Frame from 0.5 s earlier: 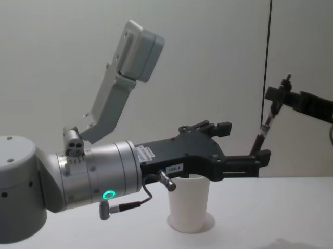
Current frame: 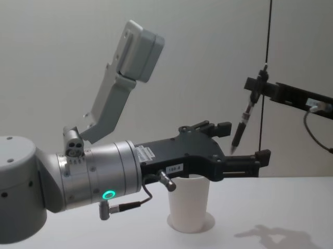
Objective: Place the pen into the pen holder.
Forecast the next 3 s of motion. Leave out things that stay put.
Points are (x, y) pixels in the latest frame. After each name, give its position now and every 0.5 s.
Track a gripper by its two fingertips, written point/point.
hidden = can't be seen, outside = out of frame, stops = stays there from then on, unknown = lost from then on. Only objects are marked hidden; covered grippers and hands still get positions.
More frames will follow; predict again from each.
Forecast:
black pen: (249, 109) (230, 115) (212, 120) (198, 132) (193, 155) (189, 178) (188, 179)
right gripper: (247, 84)/(253, 84) (228, 88)/(234, 88) (210, 92)/(216, 93) (195, 101)/(202, 101) (185, 115)/(194, 115) (180, 120)/(196, 119) (179, 121)/(202, 119)

